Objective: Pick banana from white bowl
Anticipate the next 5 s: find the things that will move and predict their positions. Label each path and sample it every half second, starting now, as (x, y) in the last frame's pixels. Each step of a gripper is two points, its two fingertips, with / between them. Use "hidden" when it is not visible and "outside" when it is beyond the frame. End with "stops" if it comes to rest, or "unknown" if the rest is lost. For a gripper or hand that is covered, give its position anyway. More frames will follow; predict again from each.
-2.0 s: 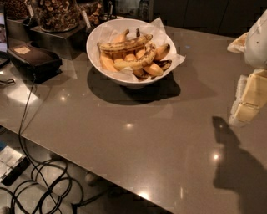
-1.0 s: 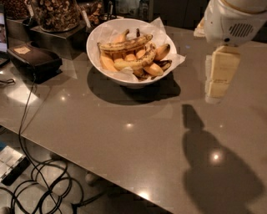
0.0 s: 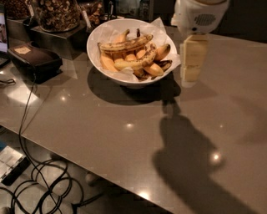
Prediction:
robot gripper: (188, 85)/(185, 74) (180, 81)/(177, 70) (172, 76)/(169, 66) (162, 69)/(159, 59) (152, 64)/(149, 55) (147, 64)/(144, 55) (144, 68)/(141, 57) (144, 68)/(141, 57) (144, 68)/(141, 57) (141, 70)/(140, 58) (140, 68)/(139, 58)

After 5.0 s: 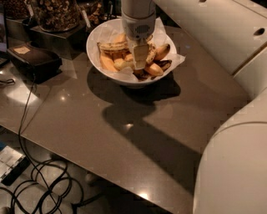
spotted yellow banana: (139, 60) (139, 60) (139, 60) (139, 60) (139, 61) (140, 62) (141, 63) (143, 62) (147, 60) (149, 58) (145, 56)
robot gripper: (140, 68)/(139, 58) (140, 67)/(139, 58) (140, 68)/(140, 58) (140, 69)/(140, 59) (141, 70)/(140, 61) (141, 72)/(140, 62) (142, 73)/(141, 63) (144, 73)/(142, 63) (148, 71)/(146, 61) (150, 69)/(148, 60) (149, 67)/(146, 58)

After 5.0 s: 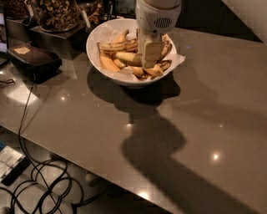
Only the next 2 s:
spotted yellow banana: (145, 56) (140, 57) (127, 58) (118, 64) (111, 67)
robot gripper: (149, 67)/(146, 58) (144, 68)/(142, 59) (132, 69)/(130, 60) (124, 76)/(122, 66) (117, 79)/(115, 69)

